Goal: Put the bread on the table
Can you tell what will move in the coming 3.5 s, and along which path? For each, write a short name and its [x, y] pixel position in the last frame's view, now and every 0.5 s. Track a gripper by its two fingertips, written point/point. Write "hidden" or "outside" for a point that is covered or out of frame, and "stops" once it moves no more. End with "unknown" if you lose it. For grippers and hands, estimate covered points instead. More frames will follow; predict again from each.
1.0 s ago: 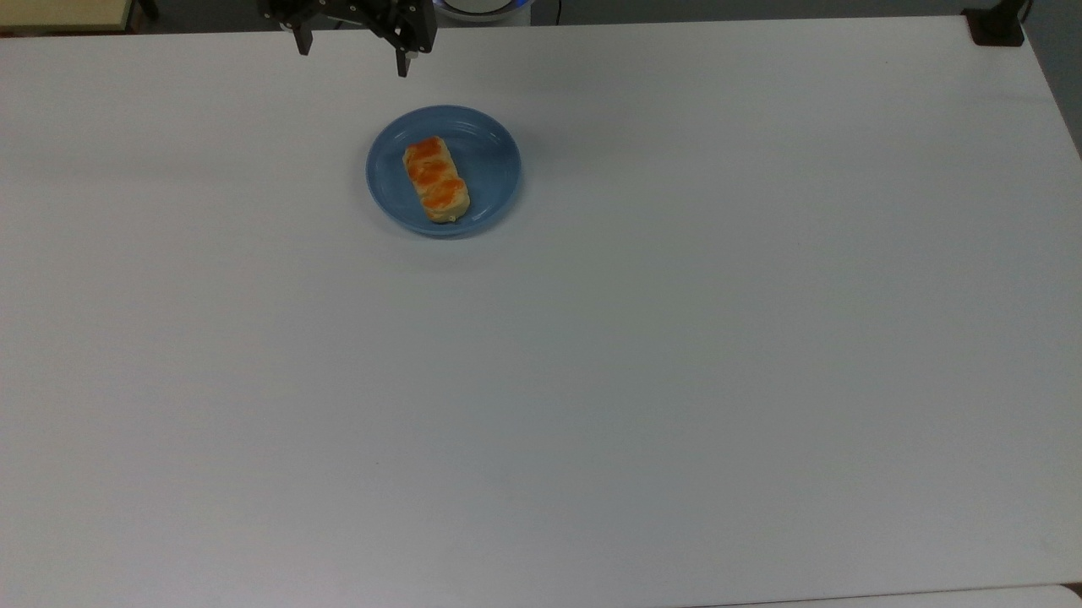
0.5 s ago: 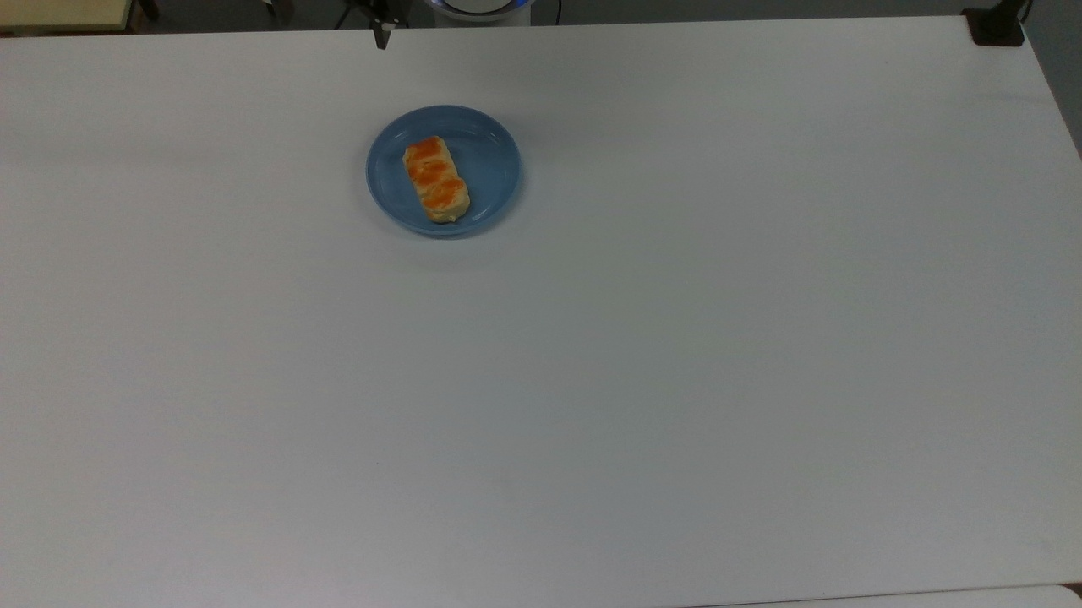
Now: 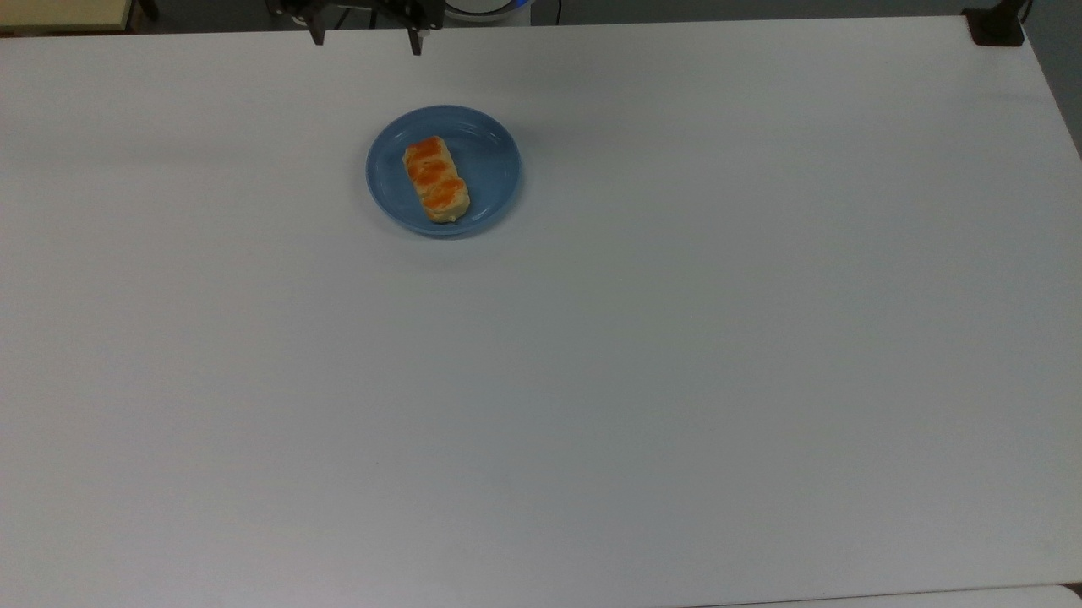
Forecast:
toasted bread piece: [436, 179] [436, 179] [436, 179] [433, 177] [389, 163] [226, 135] [178, 192] [184, 201]
black robot gripper: [318, 44]/[416, 54] [357, 119]/[445, 115] [387, 165]/[465, 157] [403, 188]/[467, 180] [368, 169]/[412, 162] [206, 137]/[250, 134] [155, 193]/[203, 196] [125, 184]/[210, 203]

